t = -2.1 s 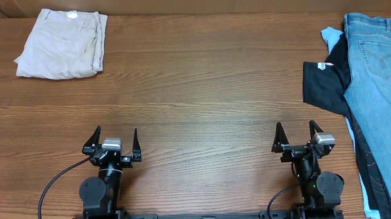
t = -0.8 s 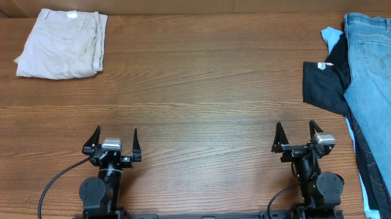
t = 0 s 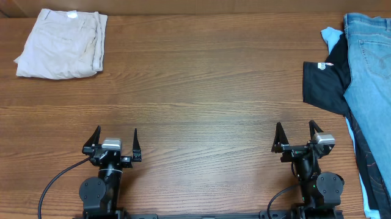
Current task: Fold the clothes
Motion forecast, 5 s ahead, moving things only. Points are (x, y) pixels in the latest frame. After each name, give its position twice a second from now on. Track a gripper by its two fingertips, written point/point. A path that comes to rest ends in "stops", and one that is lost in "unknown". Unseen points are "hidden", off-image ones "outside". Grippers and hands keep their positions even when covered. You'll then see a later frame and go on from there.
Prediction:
robot's right gripper: (278, 123)/(310, 121) (278, 123)/(310, 121) (272, 124)/(301, 117) (291, 122)/(330, 113) (315, 42)/(361, 41) (346, 21)/(382, 25) (352, 0)/(388, 5) (343, 19)/(373, 24) (349, 40)/(379, 45) (341, 48)/(370, 48) (345, 48)/(371, 50)

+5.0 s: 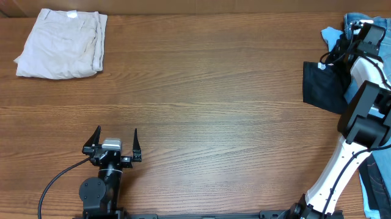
blue jeans: (373, 91) (374, 91) (377, 92) (368, 99) (359, 105) (323, 103) (273, 108) (246, 114) (225, 119) (203, 124) (199, 125)
robot's right gripper: (345, 48)/(371, 50) (353, 50)/(369, 53) (367, 38)/(369, 38) (362, 32)/(364, 33) outside (238, 11)/(239, 11) (165, 56)/(166, 56) (125, 93)/(126, 92) (104, 113)/(118, 108) (115, 75)/(125, 70) (122, 50)/(131, 46)

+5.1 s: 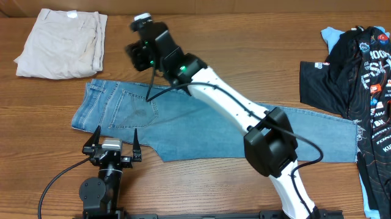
robot's left gripper: (101, 127)/(135, 129) (101, 127)/(135, 129) (101, 127)/(135, 129) (97, 118)/(135, 123) (87, 66)/(126, 75) (98, 26)/(119, 31) (108, 36)/(108, 36) (110, 42)/(110, 42) (107, 45)/(107, 45) (100, 47)/(100, 47) (89, 43)/(89, 43)
robot's right gripper: (131, 47)/(144, 43) (228, 36)/(253, 44) (241, 51)/(265, 61) (241, 51)/(265, 61) (238, 50)/(262, 61) (238, 56)/(262, 66) (239, 61)/(263, 71) (239, 64)/(264, 74) (238, 64)/(262, 75) (238, 65)/(262, 77) (236, 66)/(260, 78)

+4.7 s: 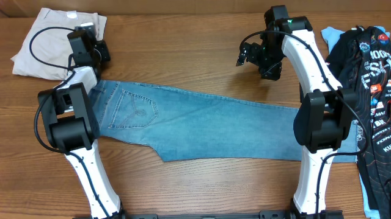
robot's left gripper: (96, 45)/(96, 45) (86, 40)/(87, 40) (88, 34)/(90, 33) (91, 8)/(112, 4) (115, 30)/(134, 28) (129, 47)/(145, 45) (129, 48)/(145, 46) (129, 49)/(145, 47) (128, 49)/(144, 48) (124, 52)/(140, 51) (83, 76)/(111, 72)
robot's right gripper: (237, 66)/(261, 77) (236, 67)/(260, 79) (237, 67)/(261, 79) (287, 58)/(306, 73) (303, 80)/(309, 85) (300, 90)/(304, 92) (304, 96)/(305, 97) (318, 98)/(319, 99) (354, 111)/(356, 112) (386, 71)/outside (358, 42)/(371, 68)

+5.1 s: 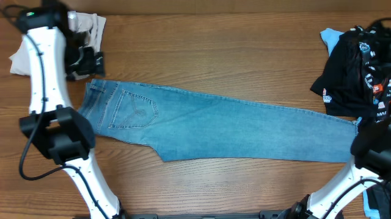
blue jeans: (199, 125) (199, 125) (199, 125) (197, 124) (189, 119) (180, 115) (172, 110) (170, 109) stops
folded beige trousers: (59, 45) (59, 45) (59, 45) (58, 45) (52, 45) (46, 47) (41, 48) stops
robot's left gripper: (75, 82)/(103, 77) (79, 99)/(100, 95) (86, 106)/(102, 103) (94, 103)/(94, 102) (70, 104)/(71, 104) (68, 104)/(68, 104) (61, 105)/(62, 105) (59, 105)/(59, 105) (53, 114)/(67, 91) (48, 112)/(65, 90) (55, 99)/(74, 79)
robot's right gripper: (346, 39)/(361, 64) (321, 35)/(340, 57) (322, 35)/(341, 57) (322, 35)/(341, 57) (321, 37)/(341, 59) (305, 74)/(329, 93) (319, 95)/(344, 113) (307, 98)/(331, 114) (301, 98)/(323, 113) (299, 97)/(320, 112) (302, 103)/(309, 109)

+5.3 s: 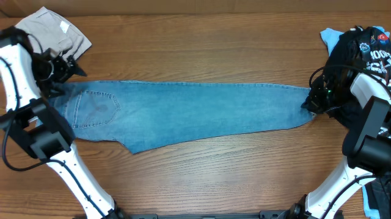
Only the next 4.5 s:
blue jeans: (168, 110) (174, 110) (190, 107) (177, 109) (174, 109) stops
robot's left gripper: (68, 92)/(88, 75) (78, 88)/(100, 72) stops
robot's right gripper: (302, 107)/(302, 107) (314, 102)/(314, 102) (319, 83)/(319, 83) (272, 85)/(273, 85) (249, 91)/(253, 92) (240, 93)/(242, 94) (244, 91)/(254, 96) (268, 98)/(268, 98) (265, 111)/(266, 111) (279, 80)/(302, 92)

